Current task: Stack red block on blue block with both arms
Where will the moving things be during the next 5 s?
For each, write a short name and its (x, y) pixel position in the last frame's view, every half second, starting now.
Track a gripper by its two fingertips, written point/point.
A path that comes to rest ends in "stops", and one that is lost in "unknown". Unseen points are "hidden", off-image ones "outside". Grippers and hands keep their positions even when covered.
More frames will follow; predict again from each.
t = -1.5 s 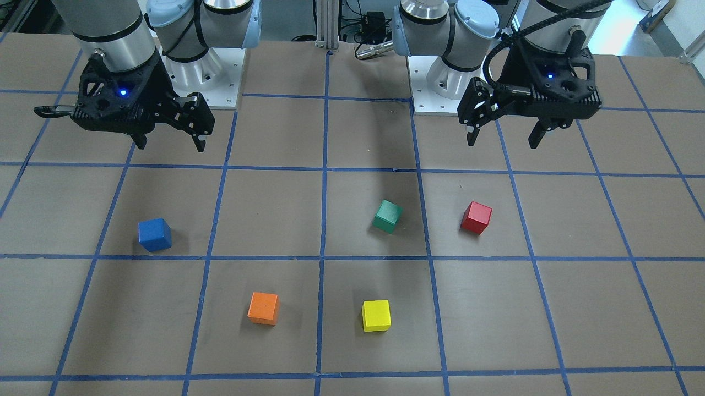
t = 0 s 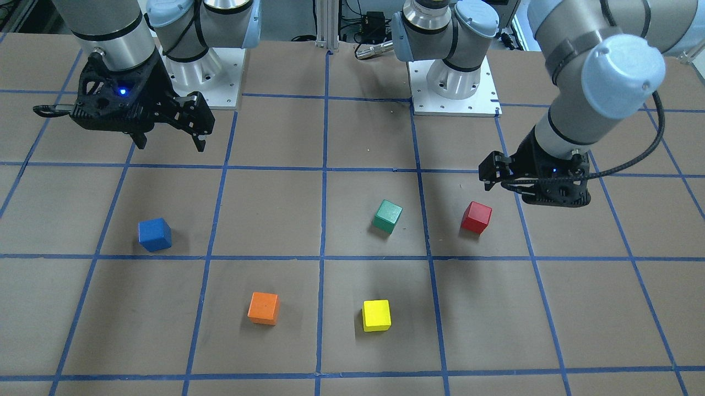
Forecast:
red block: (476, 218) (476, 218) (476, 218) (476, 218) (432, 226) (383, 234) (335, 243) (324, 245) stops
robot's left gripper: (532, 199)/(488, 193) (509, 219)/(470, 209) (492, 215)/(456, 205) (490, 224)/(464, 217) (480, 230)/(456, 225) (400, 231)/(374, 228) (344, 248)/(320, 247) (336, 248)/(310, 246) (380, 252)/(336, 246) (452, 213)/(403, 205) (504, 145)/(450, 139)
robot's right gripper: (201, 149)/(148, 147) (202, 149)/(148, 147) (202, 149)/(148, 147) (202, 149)/(148, 147) (202, 149)/(148, 147) (201, 149)/(148, 147) (201, 149)/(148, 147) (201, 149)/(147, 147) (202, 149)/(149, 148) (205, 161)/(154, 159) (237, 204)/(188, 204)

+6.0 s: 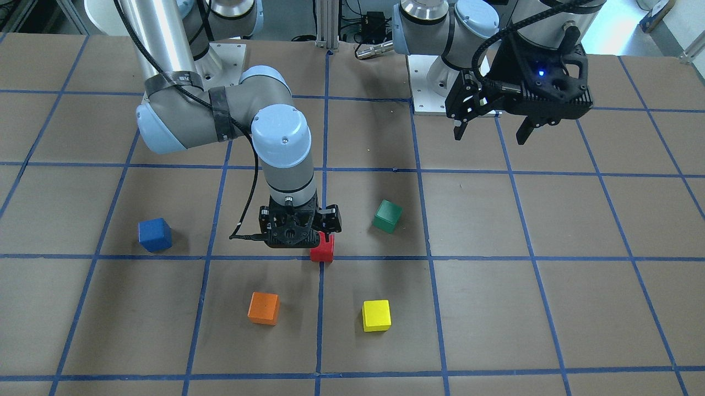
red block: (322, 246) (322, 246) (322, 246) (314, 241) (301, 233) (238, 220) (175, 206) (145, 206) (141, 216) (138, 225) (142, 227)
robot's right gripper: (325, 238)/(283, 238) (341, 241)/(301, 243) (341, 246)/(304, 248) (336, 250)/(313, 252) (313, 245)/(287, 245) (219, 225)/(189, 224) (167, 204)/(137, 206) (151, 210)/(123, 214) (145, 217)/(117, 222) (153, 229)/(126, 233) (159, 231)/(133, 236)

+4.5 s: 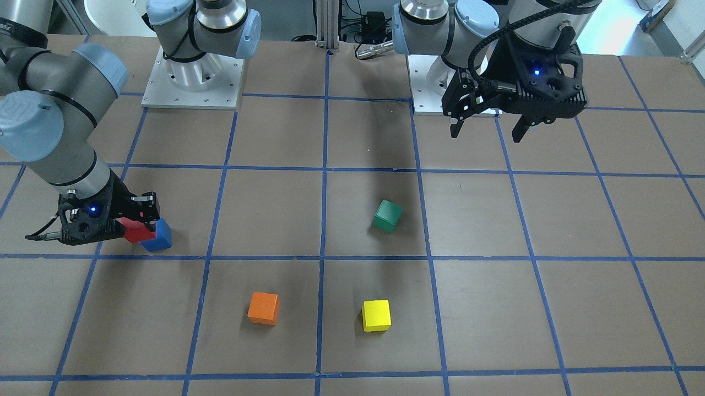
robot's right gripper: (153, 228)/(126, 233) (159, 231)/(133, 236) (159, 230)/(133, 234) (159, 230)/(133, 235) (162, 228)/(127, 234) (156, 224)/(110, 232) (134, 183)/(81, 187) (156, 163)/(100, 164) (181, 155)/(124, 156) (192, 154)/(136, 151) (187, 150)/(131, 146)

